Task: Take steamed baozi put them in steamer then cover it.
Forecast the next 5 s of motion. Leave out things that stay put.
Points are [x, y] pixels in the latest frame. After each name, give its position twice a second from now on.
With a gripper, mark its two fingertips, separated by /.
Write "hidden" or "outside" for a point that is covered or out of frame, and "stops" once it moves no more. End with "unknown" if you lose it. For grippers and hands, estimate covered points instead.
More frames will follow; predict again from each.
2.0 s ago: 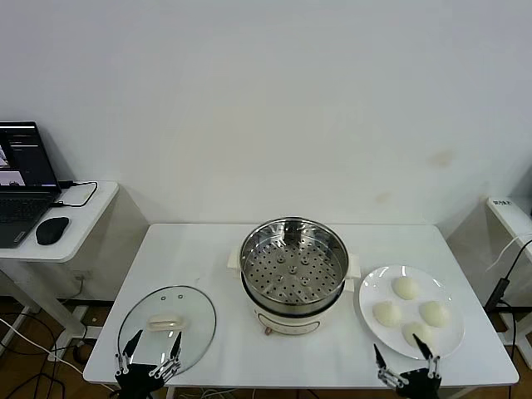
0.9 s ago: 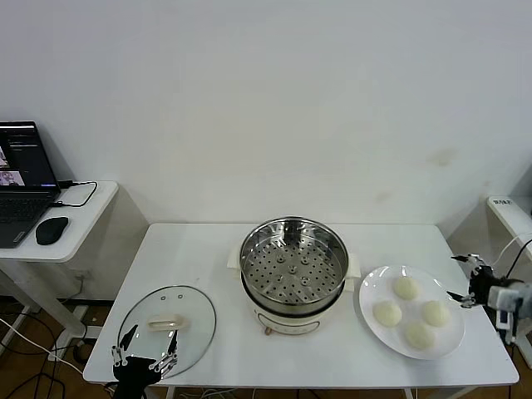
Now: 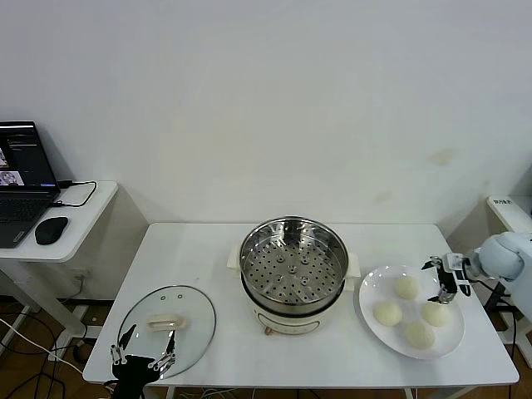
white steamed baozi: [406, 288] [406, 288] [406, 288] [406, 286] [407, 273] [385, 233] [327, 220] [295, 234] [287, 242] stops
robot's left gripper: [135, 325]/[174, 331] [135, 325]/[174, 331] [136, 326]/[175, 332] [135, 325]/[174, 331] [137, 320]/[176, 327] [136, 317]/[175, 324] [130, 312]/[169, 319] [123, 310]/[163, 317] [121, 310]/[162, 316] [123, 309]/[163, 315] [126, 304]/[167, 312]
robot's right gripper: [423, 271]/[427, 300] [411, 274]/[416, 302] [407, 276]/[411, 300] [408, 279]/[412, 299] [414, 265]/[418, 286] [382, 213]/[388, 235] [312, 210]/[324, 230] [285, 230]/[304, 244] [277, 236]/[299, 245] [282, 226]/[307, 244] [341, 231]/[359, 261]

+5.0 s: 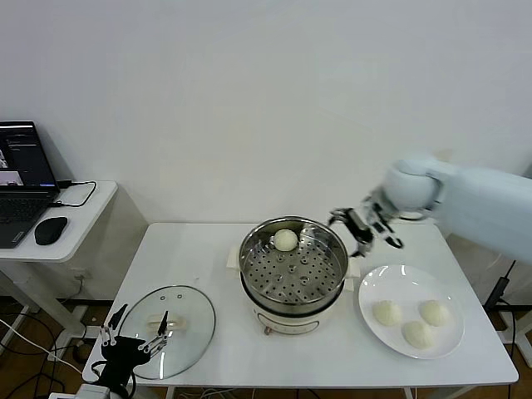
white steamed baozi: [387, 313] [387, 313] [387, 313] [387, 313] [387, 313] [387, 306] [385, 283] [340, 272] [295, 260] [266, 257] [261, 263]
robot's left gripper: [126, 304]/[167, 312] [127, 308]/[168, 315] [121, 311]/[161, 318] [119, 312]/[160, 319] [120, 312]/[161, 318] [120, 310]/[161, 317] [122, 306]/[163, 313] [119, 303]/[161, 310] [115, 300]/[157, 306] stops
robot's right gripper: [341, 231]/[359, 261] [400, 274]/[412, 308] [404, 293]/[414, 326] [393, 295]/[401, 326] [387, 300]/[392, 326] [388, 300]/[393, 322] [392, 259]/[395, 282] [342, 219]/[343, 244] [285, 233]/[285, 257] [266, 248]/[266, 271] [273, 239]/[274, 270]

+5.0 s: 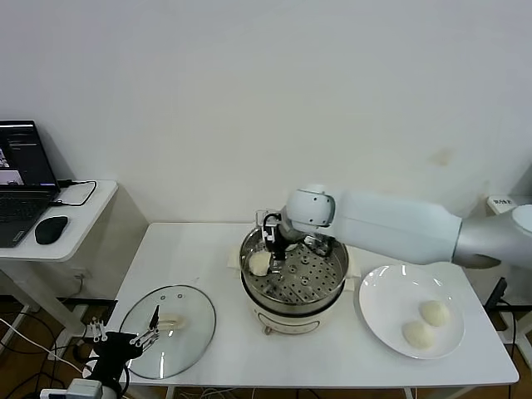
white steamed baozi: [418, 335] [418, 335] [418, 335] [418, 335] [418, 335] [418, 335] [418, 334] [414, 305] [384, 254] [330, 233] [294, 266]
robot's left gripper: [116, 300]/[158, 305] [119, 301]/[161, 307] [120, 306]/[161, 313] [117, 308]/[158, 314] [111, 310]/[153, 315] [111, 310]/[153, 315] [111, 310]/[153, 315] [112, 306]/[154, 311] [113, 303]/[155, 309] [108, 303]/[151, 308] [103, 301]/[146, 305]
robot's right gripper: [271, 241]/[272, 271] [328, 233]/[335, 265] [402, 264]/[412, 298] [427, 301]/[439, 336] [415, 316]/[426, 349] [414, 320]/[423, 350] [416, 324]/[423, 347] [413, 299]/[419, 322] [383, 232]/[386, 256] [308, 222]/[317, 245] [284, 262]/[301, 280]

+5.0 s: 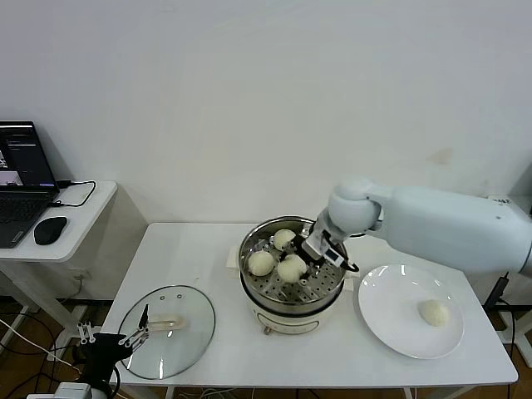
white steamed baozi: [292, 268] [291, 285] stops
white steamed baozi: [435, 313] [435, 313] [435, 313] [435, 313] [435, 313] [435, 313] [435, 313] [432, 305] [425, 283] [406, 260] [342, 234]
robot's left gripper: [103, 301]/[146, 305] [103, 301]/[147, 305] [103, 300]/[147, 304] [107, 294]/[150, 299] [112, 293]/[154, 299] [110, 298]/[153, 304] [108, 299]/[151, 305] [108, 300]/[151, 306] [108, 298]/[151, 304] stops
robot's right gripper: [284, 264]/[301, 281] [281, 283]/[302, 296] [279, 271]/[308, 289] [327, 232]/[343, 263] [403, 250]/[412, 282] [430, 279]/[438, 311] [434, 296]/[440, 326] [436, 302]/[440, 326] [436, 296]/[439, 315] [405, 239]/[406, 260] [336, 210]/[336, 232]

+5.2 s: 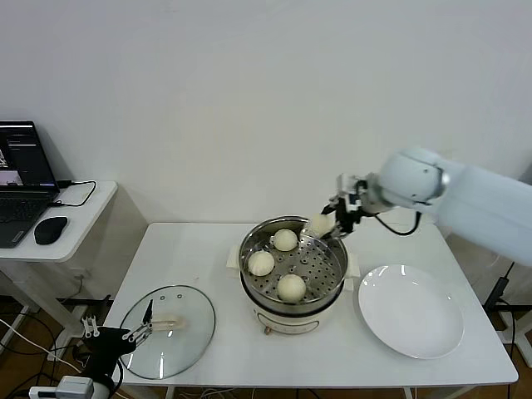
white steamed baozi: [321, 225] [314, 250] [315, 258] stops
robot's left gripper: [108, 294]/[151, 300] [108, 293]/[151, 298] [108, 293]/[151, 298] [108, 291]/[151, 295] [111, 292]/[153, 296] [111, 293]/[153, 298] [109, 300]/[145, 315] [136, 318]/[150, 341] [155, 308]/[162, 329] [158, 305]/[164, 327] [159, 297]/[164, 319]
robot's right gripper: [323, 219]/[323, 241] [319, 244]/[319, 265] [320, 248]/[320, 272] [320, 231]/[319, 262] [331, 215]/[317, 246] [366, 190]/[336, 211] [467, 240]/[428, 244] [506, 287]/[463, 283] [506, 305]/[463, 299] [507, 312]/[463, 306] [505, 316]/[462, 309]

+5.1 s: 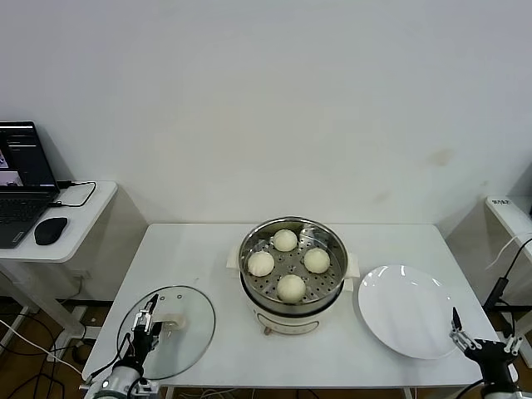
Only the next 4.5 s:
glass lid with cream handle: [167, 332] [167, 332] [161, 332] [142, 305] [144, 278] [181, 256] [228, 249] [270, 250] [288, 255] [292, 259]
robot's left gripper: [158, 295]/[164, 316] [160, 295]/[164, 308] [160, 303]/[160, 305] [141, 283]/[142, 285] [127, 236]/[128, 238] [180, 219]/[181, 222] [229, 214]/[230, 216] [270, 213]/[270, 216] [288, 221]/[288, 224] [292, 225]/[292, 228]
robot's right gripper: [505, 316]/[462, 309] [500, 317]/[458, 310] [498, 316]/[456, 310] [493, 312]/[450, 306] [479, 310]/[437, 307] [462, 309]/[420, 308] [452, 312]/[411, 312] [451, 314]/[410, 314] stops

